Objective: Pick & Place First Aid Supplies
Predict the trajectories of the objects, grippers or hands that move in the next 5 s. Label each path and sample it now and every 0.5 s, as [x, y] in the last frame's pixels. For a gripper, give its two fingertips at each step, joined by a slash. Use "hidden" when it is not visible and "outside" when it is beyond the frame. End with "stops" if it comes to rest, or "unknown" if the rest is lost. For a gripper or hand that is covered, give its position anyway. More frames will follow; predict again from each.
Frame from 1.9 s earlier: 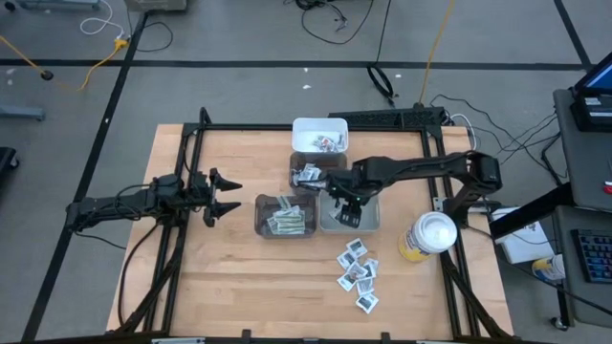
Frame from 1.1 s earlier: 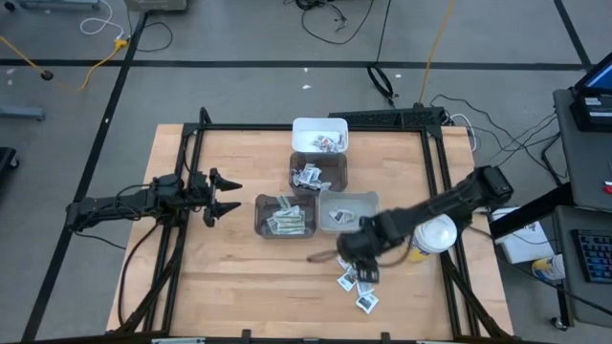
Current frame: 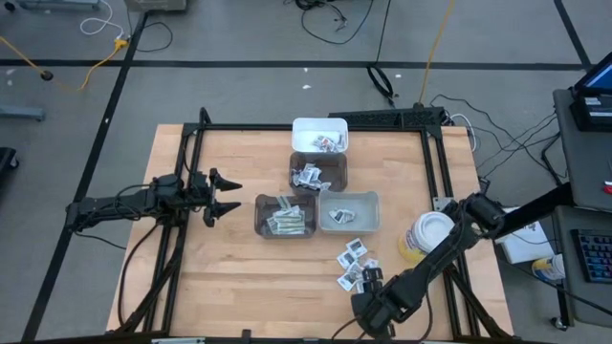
robot's right gripper: [366, 316]/[364, 300] [364, 315]/[363, 304] [363, 311]/[363, 311] [367, 307]/[367, 307] [366, 278]/[366, 278] [348, 233]/[348, 233] [344, 202]/[344, 202] [336, 212]/[337, 212] [336, 213]/[338, 206] [340, 213]/[343, 202] [342, 220]/[346, 210]

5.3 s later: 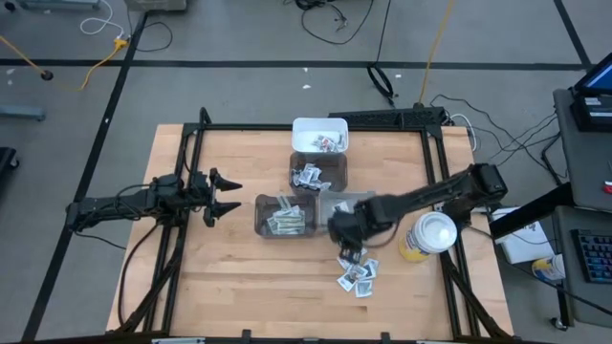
robot's right gripper: [345, 243]/[348, 232] [361, 280]/[363, 267] [363, 293]/[363, 280] [357, 303]/[356, 290] [355, 296]/[354, 292] [355, 292]/[355, 292] [367, 287]/[367, 287] [370, 282]/[370, 282] [347, 235]/[347, 235] [343, 202]/[343, 202] [344, 208]/[344, 208]

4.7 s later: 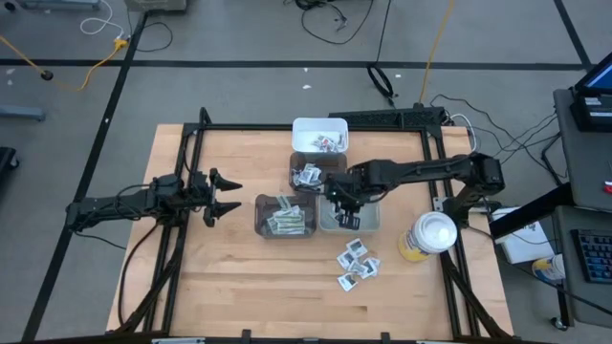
robot's right gripper: [342, 203]/[342, 203] [347, 208]/[347, 208] [345, 212]/[347, 200] [343, 214]/[346, 198] [341, 225]/[345, 209] [348, 259]/[350, 242] [350, 282]/[349, 264] [348, 293]/[346, 275] [346, 290]/[345, 274] [345, 286]/[345, 282] [347, 284]/[347, 283]

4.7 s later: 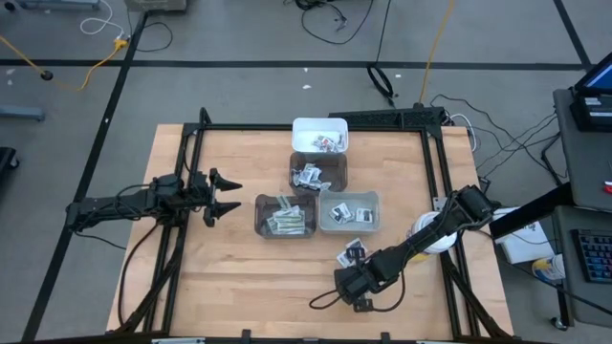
robot's right gripper: [345, 285]/[345, 284] [347, 282]/[347, 280] [349, 269]/[348, 267] [341, 229]/[342, 228] [336, 208]/[336, 206] [336, 211]/[336, 209] [335, 216]/[337, 203] [342, 213]/[345, 199] [346, 231]/[348, 216] [357, 264]/[357, 249] [354, 279]/[355, 264]

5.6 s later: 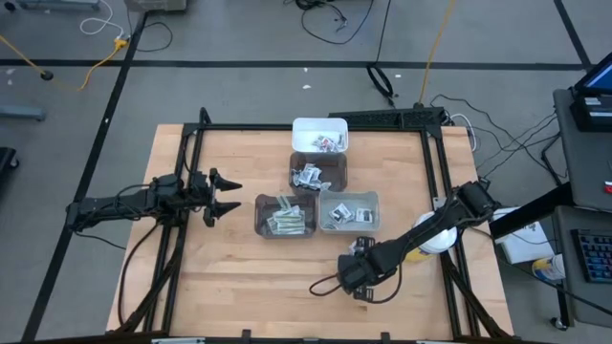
robot's right gripper: [353, 276]/[353, 267] [354, 268]/[354, 267] [354, 248]/[354, 248] [349, 212]/[349, 212] [343, 212]/[343, 212] [341, 214]/[345, 201] [343, 236]/[345, 222] [349, 267]/[347, 252] [346, 272]/[344, 258] [346, 273]/[345, 264] [349, 264]/[349, 264]

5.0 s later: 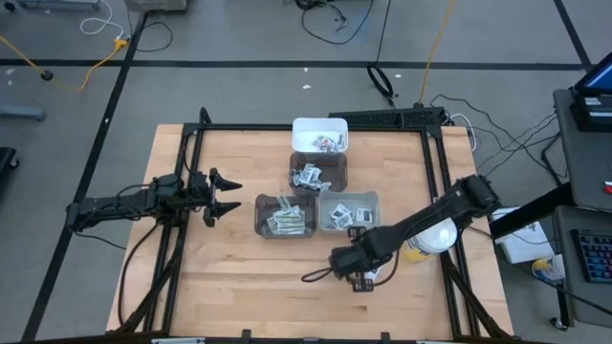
robot's right gripper: [349, 264]/[349, 264] [352, 256]/[352, 256] [350, 215]/[350, 215] [349, 199]/[349, 199] [349, 210]/[349, 210] [347, 214]/[350, 205] [353, 215]/[357, 202] [358, 240]/[359, 226] [377, 271]/[375, 256] [374, 279]/[372, 264] [371, 281]/[369, 267]

